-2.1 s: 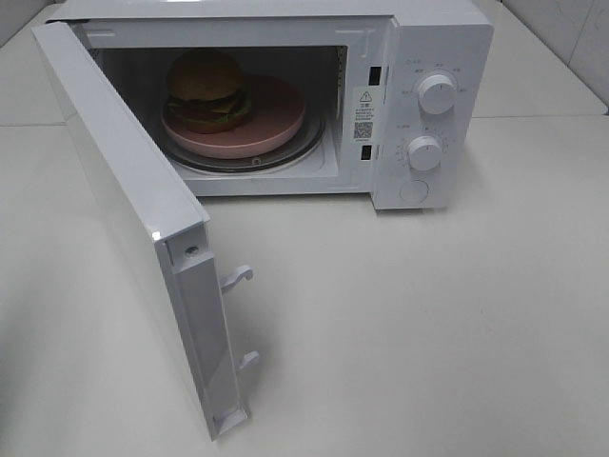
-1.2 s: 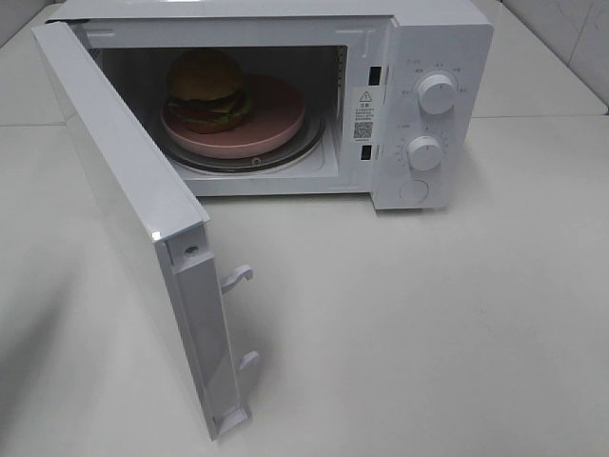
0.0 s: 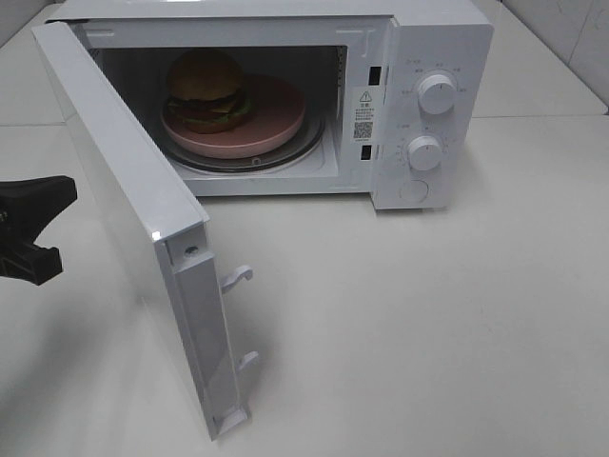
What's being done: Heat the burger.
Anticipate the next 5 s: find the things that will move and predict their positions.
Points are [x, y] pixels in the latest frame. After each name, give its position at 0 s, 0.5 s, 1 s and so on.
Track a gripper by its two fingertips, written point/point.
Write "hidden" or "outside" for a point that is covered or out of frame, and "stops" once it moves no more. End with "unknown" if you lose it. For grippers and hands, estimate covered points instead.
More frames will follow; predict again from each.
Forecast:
white microwave door: [133, 215] [148, 207] [174, 189] [210, 157] [224, 137] [227, 128] [228, 124] stops
left gripper: [70, 181]/[74, 193] [91, 169]/[95, 182] [133, 166]/[137, 178] [180, 151]/[184, 163] [210, 131]/[214, 141] [242, 119]/[247, 128] [274, 107]/[279, 115] [306, 95]/[311, 102] [355, 48]/[359, 56] [357, 144]/[366, 146] [328, 279]/[342, 271]

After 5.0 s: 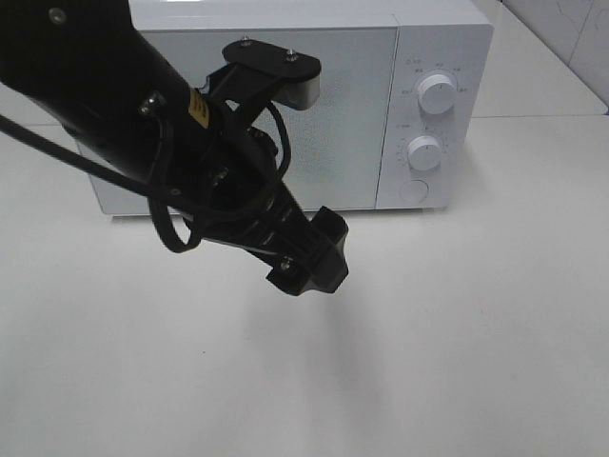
left gripper: [326, 288]/[341, 279] [217, 274]/[231, 261] outside outside outside outside outside outside outside outside outside

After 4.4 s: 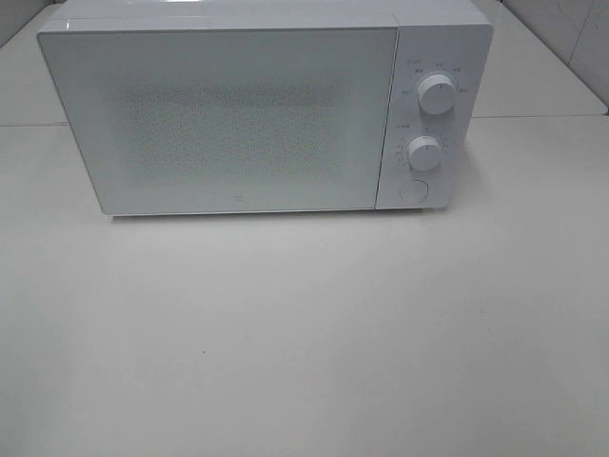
right gripper: outside outside outside outside outside [591, 120]/[604, 108] [479, 203]/[555, 192] [413, 174]/[482, 170] [399, 159]/[465, 156] [392, 159]/[457, 155] [385, 159]/[452, 155]

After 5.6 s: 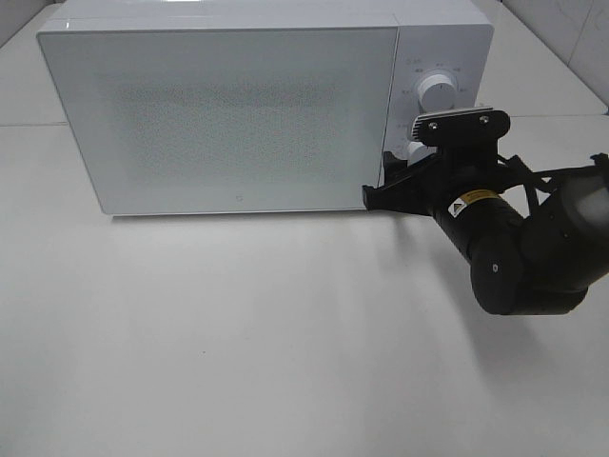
right gripper: [388, 157]/[448, 154] [403, 155]/[443, 153] [409, 149]/[438, 158] [418, 140]/[427, 168] [424, 138]/[418, 172] [424, 135]/[416, 177] [423, 128]/[412, 190] [454, 126]/[445, 194] [487, 65]/[500, 50] [444, 173]/[442, 157] outside

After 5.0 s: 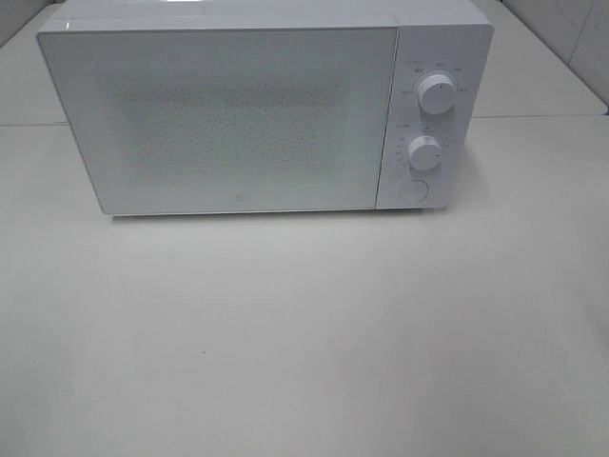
right gripper: outside outside outside outside outside outside outside [574, 158]/[565, 176] [501, 168]/[495, 178] [446, 186]/[443, 195] [421, 192]/[419, 201]

